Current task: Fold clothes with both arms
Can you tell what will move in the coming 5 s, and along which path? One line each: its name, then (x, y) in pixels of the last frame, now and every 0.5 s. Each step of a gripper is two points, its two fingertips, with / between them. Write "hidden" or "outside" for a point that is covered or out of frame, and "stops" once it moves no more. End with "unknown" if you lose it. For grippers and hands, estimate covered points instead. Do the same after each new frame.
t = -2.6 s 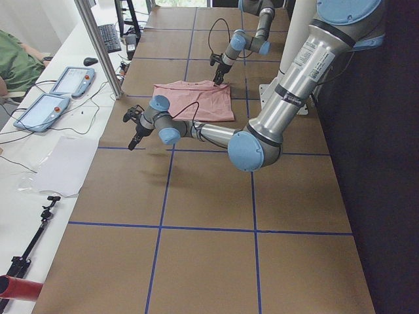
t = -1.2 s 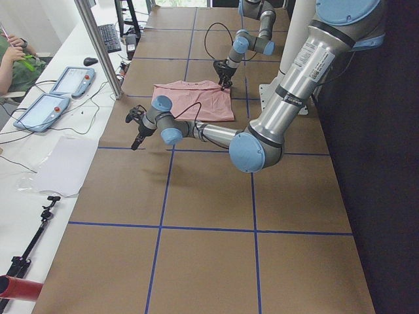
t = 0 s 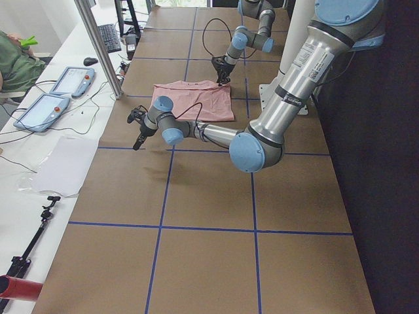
robot's right gripper: (220, 86)/(218, 84) (223, 88)/(221, 84) (223, 86)/(222, 85) (222, 82)/(222, 82) (224, 79)/(224, 79) (225, 82)/(222, 75) (216, 85)/(213, 76) (216, 84)/(214, 79) (216, 83)/(214, 80) (215, 82)/(215, 81) (216, 78)/(216, 78)

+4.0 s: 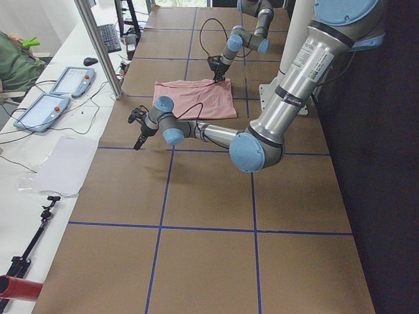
robot's left gripper: (136, 149)/(144, 138) (136, 149)/(144, 137) (136, 148)/(144, 137) (137, 147)/(145, 136) (150, 133)/(156, 120) (192, 119)/(193, 104) (225, 113)/(221, 102) (233, 114)/(229, 107) (233, 116)/(230, 109) (235, 116)/(232, 109) (235, 115)/(233, 111)
robot's right gripper: (216, 83)/(214, 80) (215, 82)/(215, 81) (216, 78)/(216, 78) (219, 80)/(216, 74) (219, 76)/(217, 68) (218, 69)/(218, 65) stops

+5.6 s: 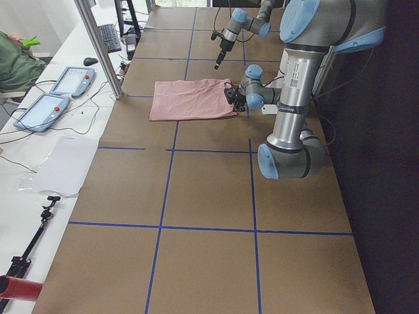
pink cloth: (193, 100) (193, 100) (193, 99) (193, 99) (193, 99) (193, 99) (193, 99) (193, 99) (197, 98) (201, 96) (206, 94)
robot's left gripper: (234, 111)/(234, 110) (234, 108)/(234, 108) (234, 107)/(234, 107) (235, 107)/(235, 107) (235, 107)/(235, 106) (235, 107)/(235, 106) (235, 107)/(235, 106) (235, 107)/(235, 106) (235, 107)/(235, 106) (235, 100)/(235, 100) (245, 83)/(245, 83)
robot's right gripper: (216, 70)/(218, 66) (222, 78)/(226, 74) (224, 85)/(228, 80) (224, 87)/(228, 83) (225, 88)/(229, 84) (226, 88)/(228, 85) (225, 88)/(228, 85) (225, 88)/(228, 85) (226, 86)/(226, 86) (227, 82)/(227, 82) (235, 65)/(235, 65)

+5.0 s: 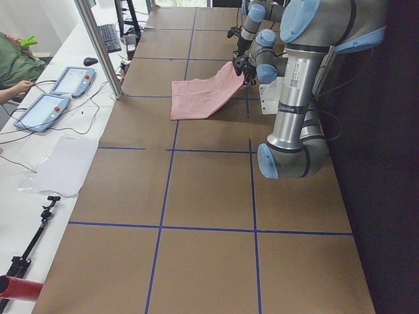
robot's left gripper: (244, 84)/(244, 84) (243, 82)/(243, 81) (221, 90)/(221, 90) (198, 100)/(198, 100) (189, 108)/(189, 108) (187, 111)/(187, 108) (186, 113)/(189, 100) (186, 112)/(190, 100) (187, 112)/(190, 99) (187, 112)/(191, 100) (187, 116)/(188, 104)
robot's right gripper: (234, 66)/(234, 66) (234, 64)/(234, 64) (216, 73)/(216, 73) (201, 79)/(202, 79) (196, 83)/(196, 83) (195, 85)/(196, 83) (197, 89)/(200, 80) (202, 94)/(204, 84) (189, 87)/(190, 76) (176, 76)/(176, 65) (176, 78)/(176, 68)

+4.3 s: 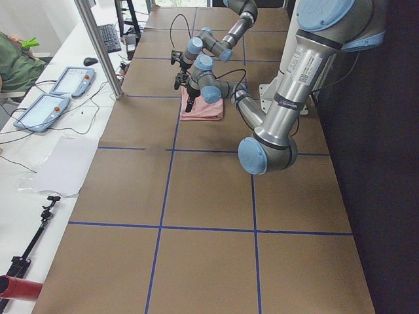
robot's left gripper: (187, 112)/(190, 99) (187, 114)/(190, 102) (187, 117)/(187, 108) (187, 116)/(186, 110) (187, 115)/(187, 111) (188, 115)/(188, 113) (187, 114)/(187, 114) (187, 118)/(187, 116) (186, 120)/(187, 116) (186, 117)/(186, 117) (182, 121)/(182, 121)

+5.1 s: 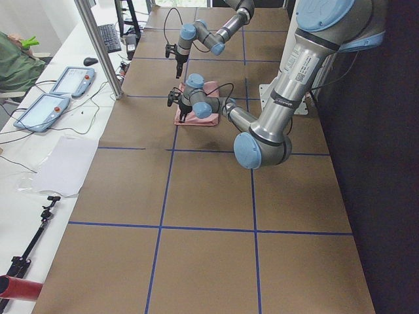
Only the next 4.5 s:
robot's left gripper: (181, 122)/(181, 122) (178, 125)/(180, 121) (178, 127)/(181, 116) (178, 127)/(181, 115) (178, 127)/(181, 115) (179, 124)/(183, 112) (184, 116)/(190, 104) (174, 118)/(184, 108) (177, 150)/(186, 136) (175, 196)/(183, 176)
robot's right gripper: (178, 79)/(178, 69) (185, 87)/(186, 78) (190, 92)/(191, 87) (190, 91)/(190, 90) (187, 89)/(187, 89) (182, 88)/(184, 85) (181, 66)/(182, 58) (194, 29)/(191, 20) (202, 15)/(200, 8) (211, 6)/outside

